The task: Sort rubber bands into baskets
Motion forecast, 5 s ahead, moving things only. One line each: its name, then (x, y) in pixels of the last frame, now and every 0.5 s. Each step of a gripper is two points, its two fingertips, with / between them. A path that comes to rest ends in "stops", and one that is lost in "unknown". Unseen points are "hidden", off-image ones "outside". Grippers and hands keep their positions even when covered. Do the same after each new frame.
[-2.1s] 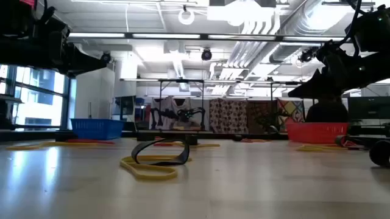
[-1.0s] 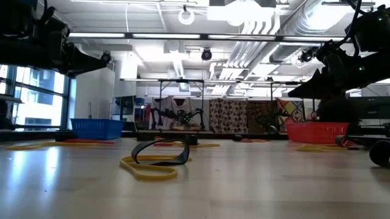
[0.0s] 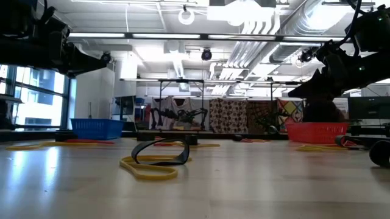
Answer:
robot's right gripper: (289, 96)/(289, 96) (289, 96)/(289, 96) (289, 96)/(289, 96) (287, 90)/(287, 90) (286, 87)/(286, 87) (284, 67)/(284, 67) (282, 62)/(282, 62) (265, 68)/(265, 68) (222, 60)/(222, 60) (169, 80)/(169, 80) (133, 101)/(134, 103)

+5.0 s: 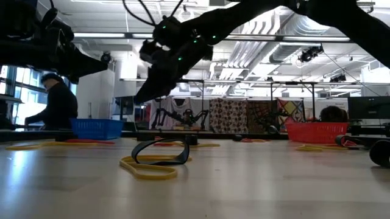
red rubber band: (90, 142) (90, 142) (90, 142) (90, 142) (90, 142) (96, 138) (118, 126) (155, 113) (175, 108) (191, 102) (208, 93)
robot's right gripper: (133, 101)/(134, 103) (113, 107)/(115, 108) (109, 121)/(112, 122) (105, 140)/(109, 140) (108, 148)/(109, 148) (119, 142)/(119, 142) (132, 93)/(132, 93) (158, 84)/(158, 84) (180, 83)/(180, 83) (209, 71)/(209, 71) (211, 68)/(211, 68)

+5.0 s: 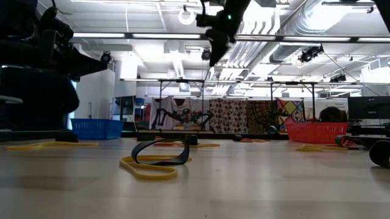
red rubber band: (208, 93) (235, 103) (284, 96) (298, 108) (309, 115) (316, 117) (312, 124) hidden hidden hidden hidden
robot's right gripper: (211, 68)/(211, 68) (241, 76)/(241, 76) (286, 70)/(286, 70) (302, 84)/(302, 84) (318, 91)/(318, 91) (314, 91)/(314, 91) (310, 112)/(310, 112) (308, 126)/(308, 126) (307, 131)/(308, 131) (304, 129)/(312, 127) (299, 118)/(299, 118)

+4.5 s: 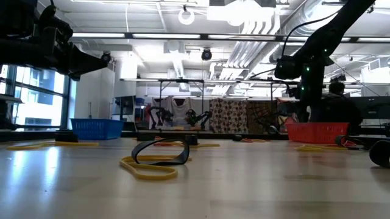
robot's left gripper: (107, 65)/(107, 65) (107, 65)/(107, 65) (108, 64)/(108, 64) (113, 75)/(113, 75) (114, 84)/(114, 84) (110, 87)/(110, 87) (118, 78)/(118, 78) (147, 89)/(147, 89) (148, 89)/(148, 89) (157, 92)/(155, 90) (159, 66)/(152, 52)
robot's right gripper: (304, 129)/(312, 127) (299, 118)/(299, 118) (283, 106)/(283, 106) (276, 102)/(276, 102) (262, 92)/(262, 92) (255, 81)/(255, 81) (255, 78)/(255, 78) (256, 78)/(256, 78) (256, 78)/(256, 78) (256, 78)/(256, 78) (258, 81)/(258, 81)

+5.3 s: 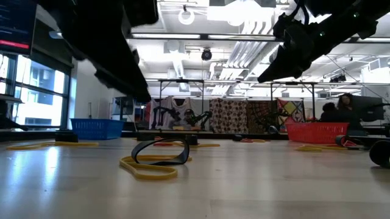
wide black rubber band: (160, 151) (160, 151) (160, 151) (160, 151) (160, 151) (149, 125) (147, 70) (135, 73) (122, 89) (109, 104) hidden
robot's left gripper: (150, 102)/(146, 92) (152, 139)/(150, 138) (160, 136)/(159, 131) (159, 145)/(161, 138) (154, 154)/(156, 150) (158, 124)/(158, 124) (149, 78)/(149, 78) (138, 77)/(138, 77) (118, 100)/(118, 100) (106, 108)/(106, 108) (103, 124)/(103, 124)

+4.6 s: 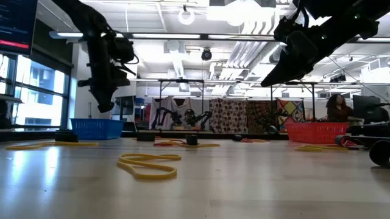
robot's left gripper: (107, 111)/(107, 111) (102, 126)/(102, 126) (100, 136)/(100, 136) (100, 135)/(103, 135) (107, 127)/(114, 127) (107, 119)/(112, 120) (125, 100)/(126, 100) (139, 78)/(138, 77) (151, 59)/(150, 57) (184, 62)/(183, 62) (194, 55)/(194, 55)
robot's right gripper: (262, 86)/(262, 86) (262, 86)/(262, 86) (262, 86)/(262, 86) (262, 86)/(262, 86) (262, 86)/(262, 86) (262, 86)/(262, 86) (260, 83)/(260, 83) (260, 83)/(260, 83) (252, 95)/(252, 95) (247, 90)/(248, 92) (236, 94)/(237, 96)

